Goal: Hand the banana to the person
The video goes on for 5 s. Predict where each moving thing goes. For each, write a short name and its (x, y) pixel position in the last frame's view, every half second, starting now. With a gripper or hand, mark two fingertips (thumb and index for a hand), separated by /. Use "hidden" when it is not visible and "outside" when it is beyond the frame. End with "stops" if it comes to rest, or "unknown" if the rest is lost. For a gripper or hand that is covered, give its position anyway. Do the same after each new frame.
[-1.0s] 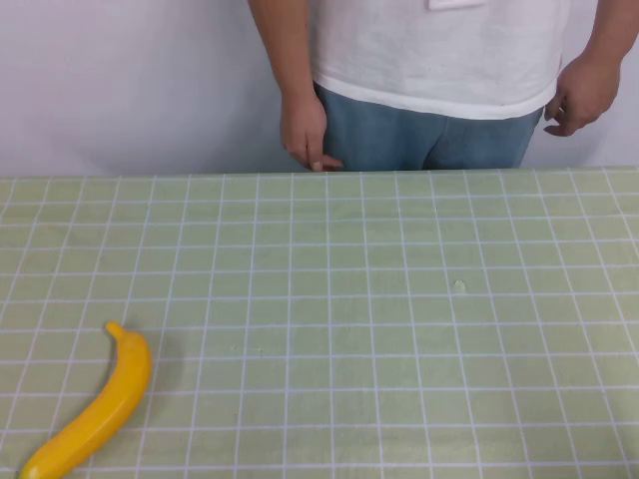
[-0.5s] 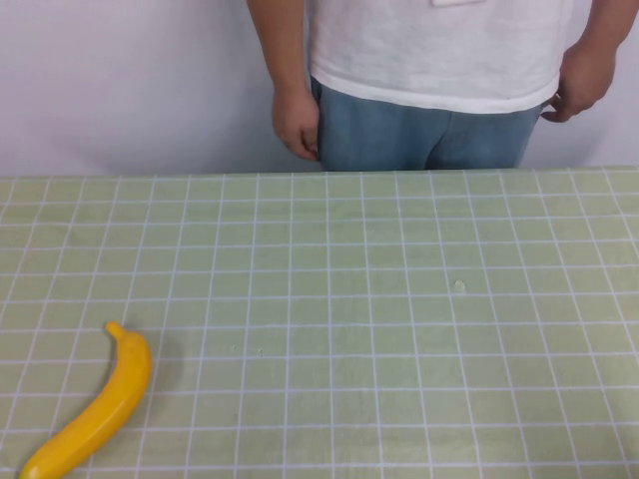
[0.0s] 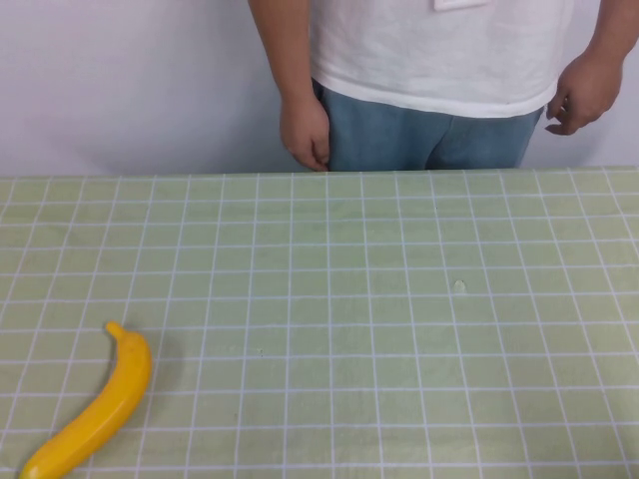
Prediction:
yellow banana: (102, 410) (102, 410) (102, 410) (102, 410) (102, 410) (102, 410) (98, 410) (88, 411) (71, 343) (219, 119) (358, 179)
hand on the left: (323, 162)/(326, 170) (321, 157)/(326, 168) (325, 157)/(329, 169) (326, 157)/(329, 169) (325, 157)/(329, 169) (325, 157)/(329, 169) (325, 157)/(329, 168) (323, 157)/(329, 168) (321, 149)/(329, 158) (307, 249)/(382, 316) (288, 278)/(368, 349)
hand on the right: (549, 117)/(545, 128) (546, 111)/(543, 122) (545, 113)/(542, 124) (547, 112)/(544, 123) (545, 112)/(542, 122) (545, 111)/(542, 122) (547, 110)/(544, 121) (548, 111)/(545, 122) (546, 111)/(543, 122) (559, 103)/(555, 115) (572, 87)/(569, 98)
robot's left gripper: outside outside outside outside outside outside/(44, 400) (51, 401)/(108, 417) (66, 449)/(105, 455) (63, 379)/(90, 386) (205, 141)/(224, 163) (357, 205)/(371, 233)

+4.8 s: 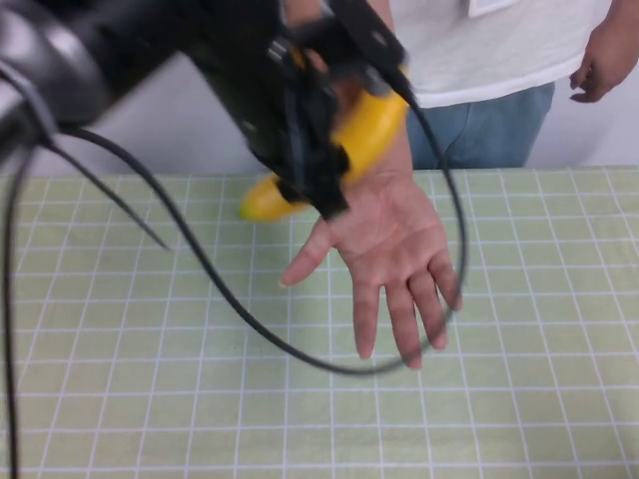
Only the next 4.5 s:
yellow banana: (335, 155) (392, 215) (379, 198) (374, 184) (381, 176) (382, 173) (378, 182) (377, 186) (374, 170) (388, 169)
hand on the left: (284, 282)/(364, 357) (295, 272)/(372, 336) (304, 233)/(362, 283) (324, 200)/(357, 230) (344, 192)/(358, 202) (342, 190)/(363, 211) (342, 191)/(367, 222) (357, 190)/(371, 209) (359, 171)/(368, 187) (378, 171)/(387, 185)
hand on the right: (573, 86)/(570, 97) (569, 90)/(566, 101) (563, 94)/(561, 105) (558, 96)/(556, 107) (557, 98)/(555, 109) (557, 98)/(554, 109) (557, 98)/(554, 109) outside outside outside
robot's left gripper: (315, 172)/(329, 199) (373, 229)/(387, 257) (325, 175)/(357, 225) (270, 69)/(282, 82) (163, 231)/(164, 231) (96, 321)/(96, 321) (31, 276)/(32, 276) outside outside outside

